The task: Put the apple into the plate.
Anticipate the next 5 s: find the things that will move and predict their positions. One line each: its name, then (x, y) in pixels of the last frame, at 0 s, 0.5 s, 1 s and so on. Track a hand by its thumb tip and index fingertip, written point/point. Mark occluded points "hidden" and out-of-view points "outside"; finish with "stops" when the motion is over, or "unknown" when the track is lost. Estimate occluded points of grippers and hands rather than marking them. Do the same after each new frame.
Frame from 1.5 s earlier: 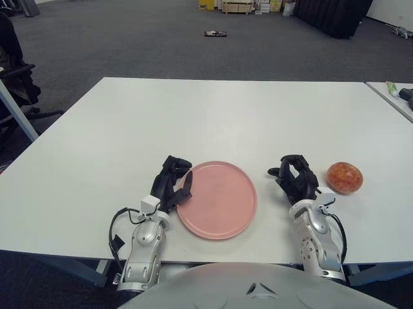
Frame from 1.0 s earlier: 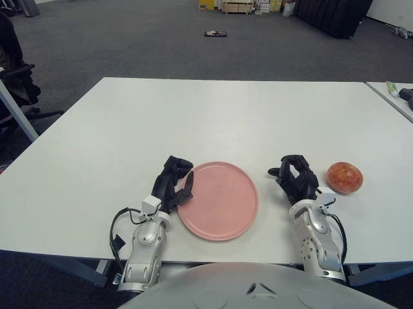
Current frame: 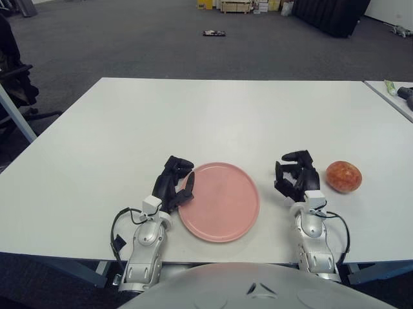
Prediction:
red apple: (343, 176) (343, 176) (343, 176) (343, 176) (343, 176) (346, 177) (353, 179) (359, 181) (365, 183) (369, 181) (372, 179)
hand on the left: (193, 173)/(193, 165) (186, 170)/(187, 164) (179, 168)/(180, 162) (174, 167)/(175, 161) (170, 167)/(170, 162) (167, 166)/(167, 161) (164, 166)/(165, 162) stops
hand on the right: (277, 162)/(282, 158) (279, 162)/(291, 146) (282, 162)/(301, 134) (288, 165)/(317, 132) (297, 171)/(338, 137) (304, 176)/(352, 142) (315, 178)/(366, 150) (327, 179)/(376, 159) (340, 181)/(387, 165) (345, 182)/(389, 168) (350, 178)/(387, 168)

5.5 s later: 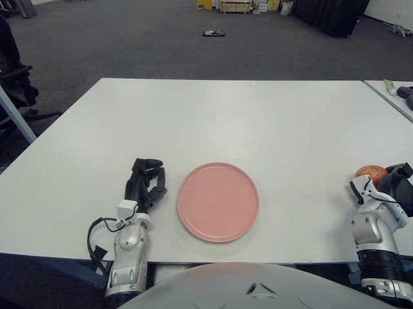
red apple: (373, 181) (373, 181) (375, 172) (371, 163) (358, 150) (320, 140) (270, 146) (239, 164) (231, 175) (228, 176) (228, 177)
hand on the right: (351, 182)/(387, 169) (352, 182)/(386, 168) (353, 174)/(389, 161) (348, 165)/(386, 151) (336, 156)/(374, 139) (301, 151)/(334, 126) (258, 162)/(278, 128) (233, 181)/(239, 145) (228, 193)/(227, 157) (227, 193)/(222, 159) (227, 195)/(224, 158)

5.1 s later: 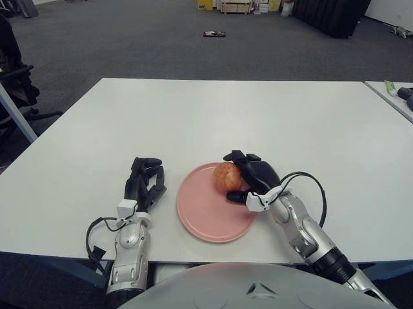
hand on the right: (227, 196)/(224, 158) (226, 204)/(222, 151) (228, 206)/(225, 148) (235, 195)/(238, 136) (248, 175)/(261, 128) (269, 145)/(282, 128) (286, 150)/(283, 142) (289, 153)/(281, 151) (285, 154)/(277, 154) (282, 154)/(273, 154) (281, 154)/(272, 155)

